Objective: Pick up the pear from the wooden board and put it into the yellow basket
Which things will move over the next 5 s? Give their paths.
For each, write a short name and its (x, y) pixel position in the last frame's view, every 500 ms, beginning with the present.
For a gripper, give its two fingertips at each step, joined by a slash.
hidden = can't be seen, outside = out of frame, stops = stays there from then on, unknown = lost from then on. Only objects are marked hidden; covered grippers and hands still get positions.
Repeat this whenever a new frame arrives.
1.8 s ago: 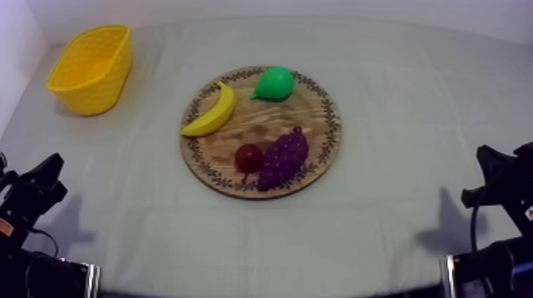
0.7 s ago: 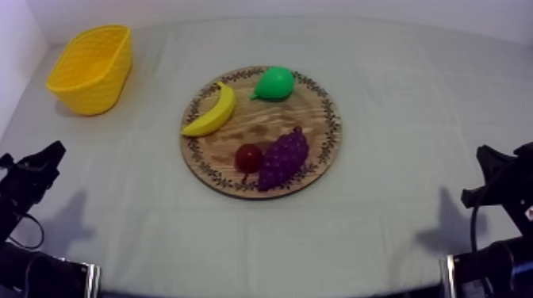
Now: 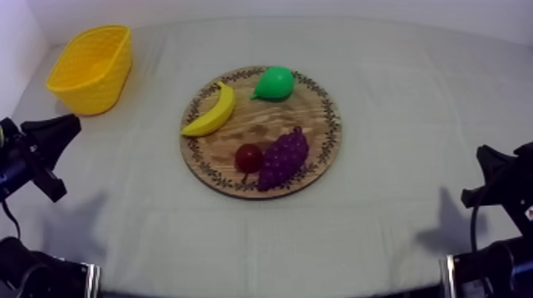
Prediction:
robot's left gripper: (80, 124)/(81, 125) (104, 94)/(105, 95) (158, 50)/(159, 50) (218, 24)/(219, 24) (244, 23)/(245, 22) (263, 16)/(264, 16) (257, 37)/(259, 39) (245, 31)/(252, 43) (241, 33)/(256, 56) (247, 47)/(265, 74) (259, 69)/(278, 95)

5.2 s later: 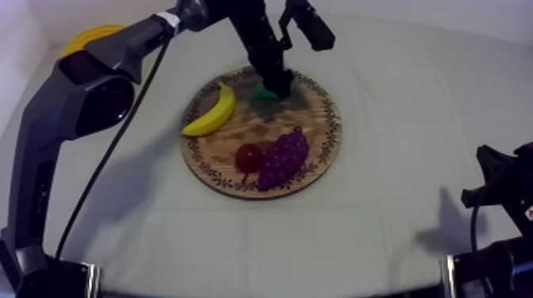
green toy pear: (275, 84) (275, 85) (278, 79) (277, 57) (230, 23) (137, 10) (123, 30) (109, 50) (94, 71) (107, 65) (108, 69)
robot's left gripper: (263, 73)/(282, 99) (265, 83)/(283, 105) (269, 79)/(287, 101) (264, 54)/(285, 80) (216, 26)/(240, 48) (129, 14)/(153, 28) (49, 39)/(72, 43) (54, 51)/(77, 53) (74, 58)/(99, 58) (80, 61)/(109, 62) (79, 50)/(102, 50)

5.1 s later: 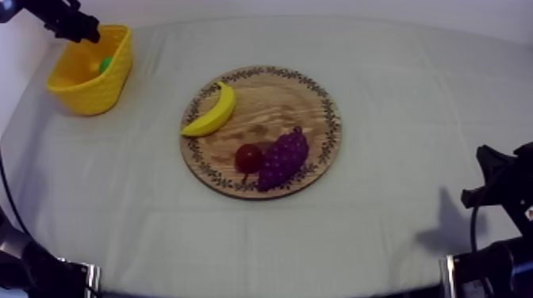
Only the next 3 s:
robot's left gripper: (78, 46)/(98, 46) (68, 38)/(77, 38) (61, 44)/(62, 44) (58, 75)/(59, 75) (57, 130)/(57, 130) (61, 168)/(61, 168) (59, 166)/(59, 166)

